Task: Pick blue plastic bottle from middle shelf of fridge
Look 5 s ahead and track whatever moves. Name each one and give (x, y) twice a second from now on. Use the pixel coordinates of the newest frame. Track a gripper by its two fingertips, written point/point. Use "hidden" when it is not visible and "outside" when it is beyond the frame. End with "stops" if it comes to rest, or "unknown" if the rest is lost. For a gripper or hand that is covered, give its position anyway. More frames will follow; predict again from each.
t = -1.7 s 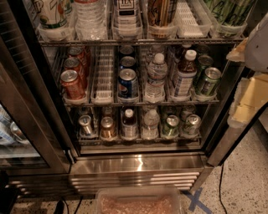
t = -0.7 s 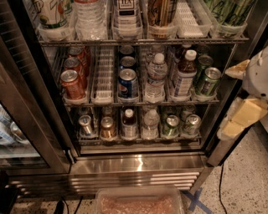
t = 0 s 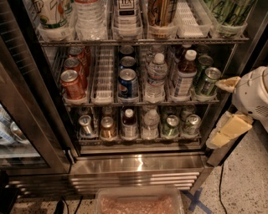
robot gripper with yellow fingers: (208, 145)/(216, 84) (203, 145)/(215, 84) (196, 140)/(214, 83) (188, 133)/(214, 82) (180, 126)/(214, 82) (176, 127)/(211, 84) (168, 121)/(209, 83) (163, 112)/(210, 81) (164, 106)/(218, 83) (165, 105)/(215, 83) (166, 103)/(212, 83)

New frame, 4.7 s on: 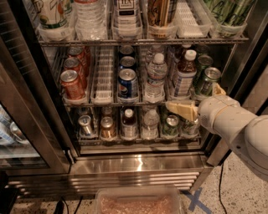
robot gripper with yellow fingers: (166, 104)/(214, 83) (166, 102)/(210, 82) (166, 101)/(206, 82) (166, 99)/(202, 81) (166, 96)/(198, 79) (166, 94)/(198, 79) (169, 91)/(196, 78) (166, 87)/(195, 77) (166, 85)/(194, 76) stops

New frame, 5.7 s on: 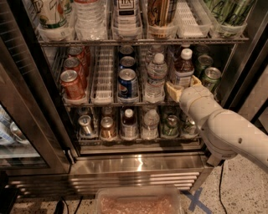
tea bottle with blue label and white cap: (182, 74) (184, 73) (185, 72) (188, 74) (191, 74) (196, 69) (211, 55) (212, 61) (207, 68) (195, 89) (182, 103)
tea bottle with blue label and white cap: (178, 64) (178, 64) (178, 64) (178, 65) (178, 66) (178, 67) (179, 71) (182, 75) stops
robot gripper with yellow fingers: (167, 82)/(193, 76) (168, 81)/(194, 75) (169, 80)/(196, 74) (171, 80)/(200, 76) (173, 80)/(202, 76) (179, 76)/(209, 72) (191, 65)/(226, 60) (192, 72)/(226, 65) (186, 80)/(221, 71) (176, 105)/(211, 90) (164, 123)/(199, 102)

